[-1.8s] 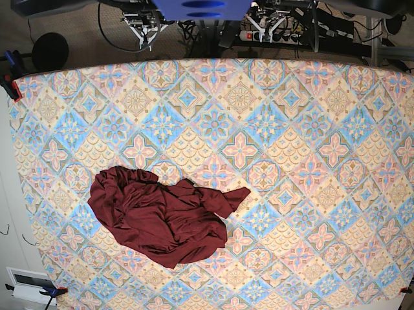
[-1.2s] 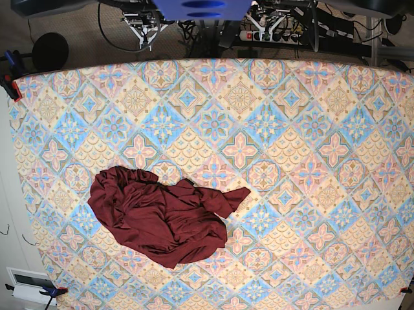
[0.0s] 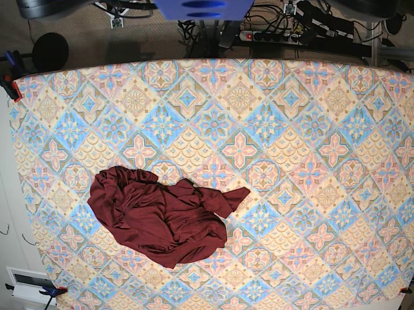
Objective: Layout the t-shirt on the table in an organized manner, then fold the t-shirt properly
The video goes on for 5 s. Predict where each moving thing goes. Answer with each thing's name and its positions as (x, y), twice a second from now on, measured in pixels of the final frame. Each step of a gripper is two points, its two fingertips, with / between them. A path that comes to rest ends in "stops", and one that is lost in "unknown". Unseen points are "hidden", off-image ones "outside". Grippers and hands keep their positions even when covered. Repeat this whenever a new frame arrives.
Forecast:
maroon long-sleeve t-shirt: (162, 216) (162, 216) (162, 216) (162, 216) (162, 216) (162, 216) (162, 216) (161, 216) (174, 213) (210, 207) (249, 192)
robot's left gripper: outside (292, 9)/(292, 9) (291, 41)/(290, 41) (293, 80)/(292, 80) (289, 128)/(288, 128) (270, 187)/(269, 187) (243, 201)/(225, 199) (241, 193)/(218, 190) (246, 175)/(245, 175) (372, 134)/(370, 134) outside
robot's right gripper: (121, 3)/(121, 3) (88, 18)/(88, 18) (88, 48)/(88, 48) (98, 75)/(98, 75) (121, 115)/(121, 115) (129, 140)/(127, 140) (130, 140)/(128, 140) (130, 140)/(128, 140) (129, 142)/(127, 142) (130, 145)/(128, 145) (130, 145)/(128, 146)

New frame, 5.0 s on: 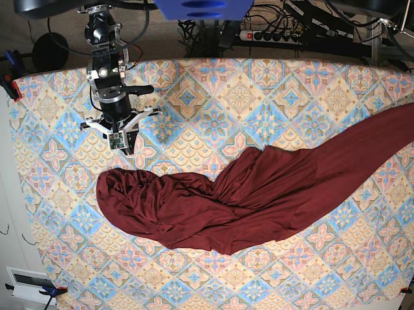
maroon long-sleeve t-shirt: (249, 192) (252, 191) (236, 198) (234, 191) (234, 189) (234, 189) (234, 189) (229, 188) (199, 190) (188, 172) (187, 168)
robot's left gripper: outside outside (312, 157)/(311, 157) (253, 122)/(244, 116) (354, 159)/(333, 165) (348, 193)/(332, 206) (327, 193)/(313, 208) (284, 196)/(284, 196) (198, 195)/(198, 195) (141, 95)/(141, 95) (174, 172)/(165, 164)
robot's right gripper: (130, 145)/(128, 146) (143, 142)/(141, 142) (119, 145)/(117, 146) (103, 148)/(101, 148) (111, 155)/(109, 155) (112, 155)/(110, 155) (112, 155)/(109, 155) (111, 155)/(109, 155) (62, 153)/(60, 153) (33, 150)/(31, 149) (60, 157)/(58, 156)

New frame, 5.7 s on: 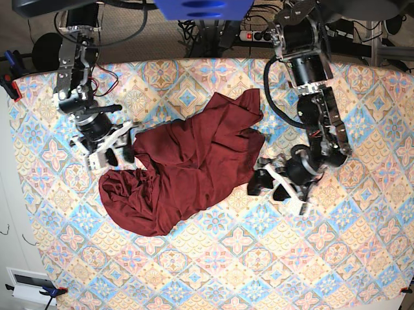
maroon long-sleeve t-shirt: (185, 168) (185, 168) (185, 168) (184, 167) (182, 165) (182, 165) (182, 165) (182, 165) (170, 160) (153, 152) (145, 148)
robot's left gripper: (262, 191)/(240, 186) (271, 191)/(249, 187) (269, 190)/(247, 186) (269, 190)/(247, 185) (270, 190)/(248, 186) (269, 189)/(247, 184) (269, 188)/(248, 183) (269, 187)/(248, 183) (269, 187)/(248, 183) (270, 187)/(248, 183) (265, 187)/(243, 182)
robot's right gripper: (134, 153)/(121, 156) (166, 146)/(152, 152) (160, 140)/(148, 145) (129, 136)/(128, 136) (71, 113)/(71, 113) (117, 122)/(104, 127) (141, 146)/(119, 157) (146, 130)/(129, 139) (97, 114)/(97, 114) (51, 93)/(50, 93) (35, 87)/(32, 86)

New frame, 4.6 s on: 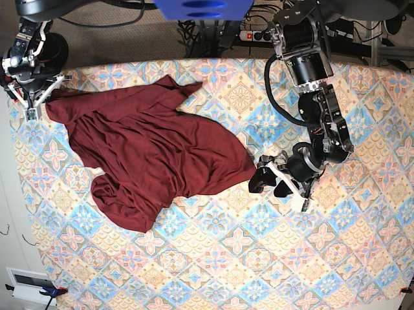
maroon long-sleeve t-shirt: (150, 151) (144, 148) (143, 146) (141, 144) (141, 143) (141, 143) (141, 143) (143, 142) (162, 136) (167, 131) (168, 130)
robot's left gripper: (269, 187)/(248, 183) (260, 187)/(238, 181) (214, 165)/(195, 154) (217, 150)/(216, 150) (254, 144)/(253, 144) (250, 152)/(223, 142) (232, 151)/(210, 143) (250, 149)/(250, 149) (287, 100)/(286, 100) (308, 94)/(303, 91) (316, 112)/(296, 100)
robot's right gripper: (48, 92)/(47, 92) (38, 89)/(31, 89) (47, 108)/(33, 106) (85, 138)/(70, 139) (106, 145)/(91, 148) (107, 144)/(92, 148) (107, 144)/(92, 147) (108, 143)/(93, 147) (124, 140)/(109, 146) (122, 141)/(107, 146) (129, 163)/(113, 170)

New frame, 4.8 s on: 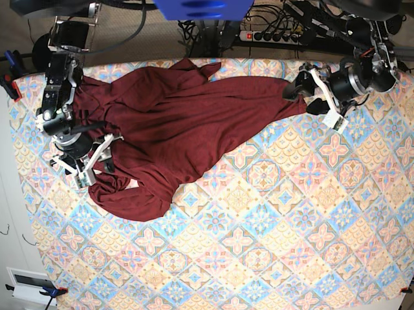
maroon long-sleeve t-shirt: (168, 130) (168, 130) (168, 130) (173, 130) (149, 134) (149, 134) (149, 134) (146, 132) (155, 123) stops
robot's left gripper: (308, 103)/(289, 91) (316, 137)/(298, 133) (302, 148)/(286, 147) (300, 151)/(284, 150) (258, 170)/(239, 166) (200, 188)/(182, 187) (185, 157)/(172, 149) (222, 127)/(222, 126) (278, 75)/(278, 75) (274, 125)/(274, 125) (202, 167)/(188, 162)
robot's right gripper: (113, 161)/(98, 167) (133, 148)/(119, 156) (136, 158)/(123, 165) (123, 181)/(122, 182) (59, 177)/(57, 176) (55, 175)/(47, 173) (55, 171)/(47, 169) (54, 174)/(45, 172) (54, 174)/(46, 172) (57, 173)/(48, 171) (53, 169)/(44, 167)

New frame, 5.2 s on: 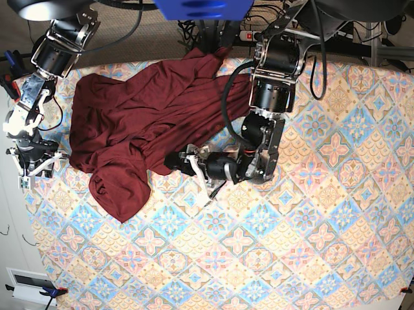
maroon long-sleeve t-shirt: (157, 123) (157, 123) (168, 131) (204, 157) (224, 170) (224, 168) (224, 167) (224, 167) (223, 167) (216, 166) (193, 163)
robot's left gripper: (181, 163)/(167, 157) (163, 148)/(163, 148) (231, 204)/(231, 204) (303, 245)/(303, 245) (325, 233)/(317, 234) (328, 200)/(312, 199) (318, 179)/(302, 178) (317, 177)/(301, 175) (309, 176)/(293, 175) (309, 169)/(293, 168) (299, 166)/(285, 165)
robot's right gripper: (53, 169)/(44, 167) (53, 169)/(44, 167) (53, 169)/(44, 167) (56, 169)/(47, 168) (97, 174)/(88, 177) (123, 154)/(108, 161) (131, 152)/(116, 160) (139, 147)/(124, 154) (141, 148)/(134, 151) (98, 166)/(96, 166) (58, 178)/(57, 178)

